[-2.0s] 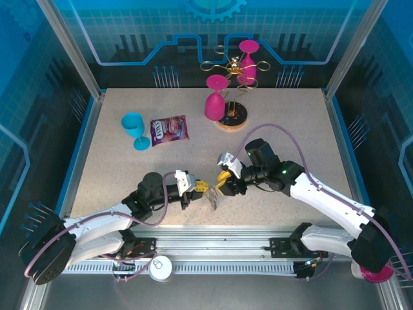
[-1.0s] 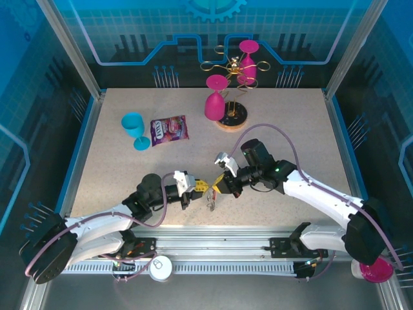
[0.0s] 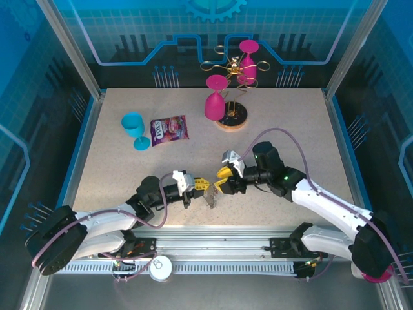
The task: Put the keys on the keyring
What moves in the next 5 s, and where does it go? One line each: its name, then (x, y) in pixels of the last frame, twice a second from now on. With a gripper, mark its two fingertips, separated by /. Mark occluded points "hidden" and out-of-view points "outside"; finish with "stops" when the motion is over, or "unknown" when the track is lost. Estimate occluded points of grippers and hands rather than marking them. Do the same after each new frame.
robot's right gripper: (216, 184)/(218, 176) (212, 185)/(213, 181) (213, 183)/(213, 183) (212, 185)/(212, 185) (218, 183)/(221, 175) (214, 181)/(215, 178) (214, 184)/(215, 182) (213, 184)/(213, 184) (217, 180)/(220, 176) (216, 180)/(216, 173) (214, 185)/(214, 179)

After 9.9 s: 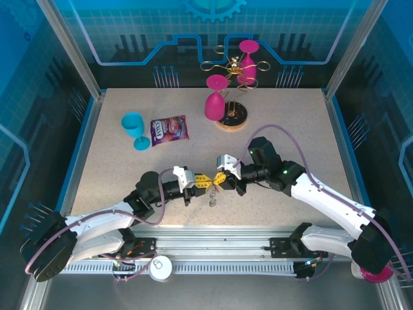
robot's right gripper: (215, 182)/(215, 182) (215, 188)/(215, 188) (221, 188)/(223, 177) (215, 189)/(216, 181) (217, 186)/(218, 179) (214, 183)/(214, 176) (214, 182)/(214, 182) (213, 184)/(213, 184) (222, 189)/(223, 178) (216, 190)/(216, 181) (218, 186)/(218, 186)

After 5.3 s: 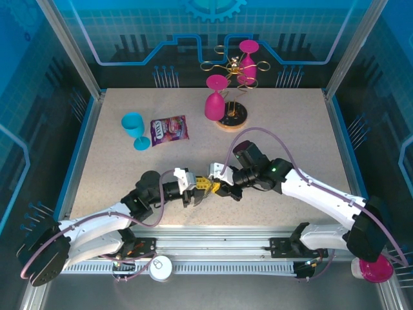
metal keyring holder with rings: (203, 194) (208, 192) (210, 192) (210, 191) (209, 191) (209, 193) (208, 195) (209, 198) (210, 201) (210, 200) (210, 193)
robot's left gripper: (211, 183)/(211, 184) (212, 182)/(212, 182) (213, 183)/(213, 183) (213, 183)/(213, 183) (213, 182)/(213, 183) (212, 183)/(212, 183) (213, 186)/(213, 187) (209, 188)/(210, 191) (209, 192)/(209, 192) (209, 192)/(209, 192) (209, 187)/(209, 187)
robot's right gripper: (213, 191)/(213, 191) (221, 184)/(222, 176) (216, 182)/(217, 176) (218, 182)/(218, 176) (215, 185)/(216, 179) (214, 183)/(214, 183) (215, 187)/(215, 187) (214, 189)/(214, 189) (212, 190)/(212, 190) (211, 191)/(211, 190) (218, 194)/(219, 182)

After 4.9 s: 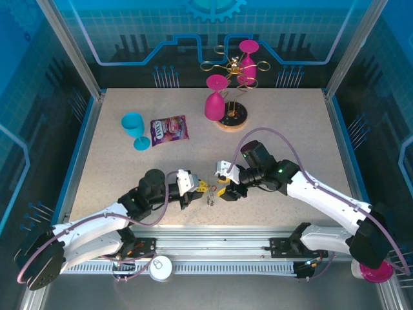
metal keyring holder with rings: (210, 192) (210, 193) (211, 194) (212, 194) (212, 196) (212, 196) (213, 201) (213, 200) (213, 199) (213, 196) (210, 196)
robot's right gripper: (218, 194)/(219, 182) (215, 191)/(216, 181) (216, 190)/(216, 190) (217, 192)/(217, 183) (215, 189)/(216, 183) (213, 191)/(213, 186) (211, 190)/(210, 189) (211, 192)/(211, 192) (213, 193)/(212, 184) (217, 193)/(218, 184) (214, 195)/(216, 185)

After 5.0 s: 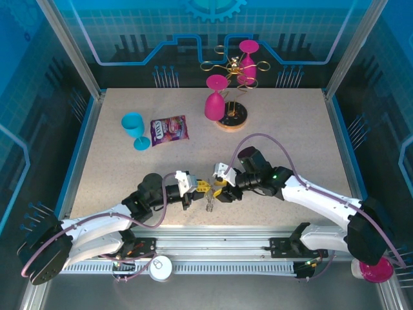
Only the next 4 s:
metal keyring holder with rings: (210, 196) (211, 196) (206, 190) (192, 177) (196, 183) (199, 189) (203, 189) (206, 190) (209, 190)
key with red tag: (214, 190) (215, 189) (215, 180) (196, 170) (210, 179) (225, 187) (228, 186) (230, 186) (232, 185)
robot's left gripper: (210, 187)/(210, 187) (210, 186)/(210, 186) (207, 182)/(209, 188) (160, 155)/(177, 163) (140, 156)/(160, 159) (135, 157)/(160, 159) (129, 158)/(154, 157) (125, 153)/(148, 151) (134, 146)/(156, 146)
robot's right gripper: (214, 195)/(216, 185) (213, 187)/(213, 187) (217, 181)/(217, 181) (198, 172)/(198, 171) (202, 184)/(202, 184) (236, 192)/(236, 190) (251, 181)/(256, 169) (263, 161)/(278, 155) (263, 147)/(283, 142)

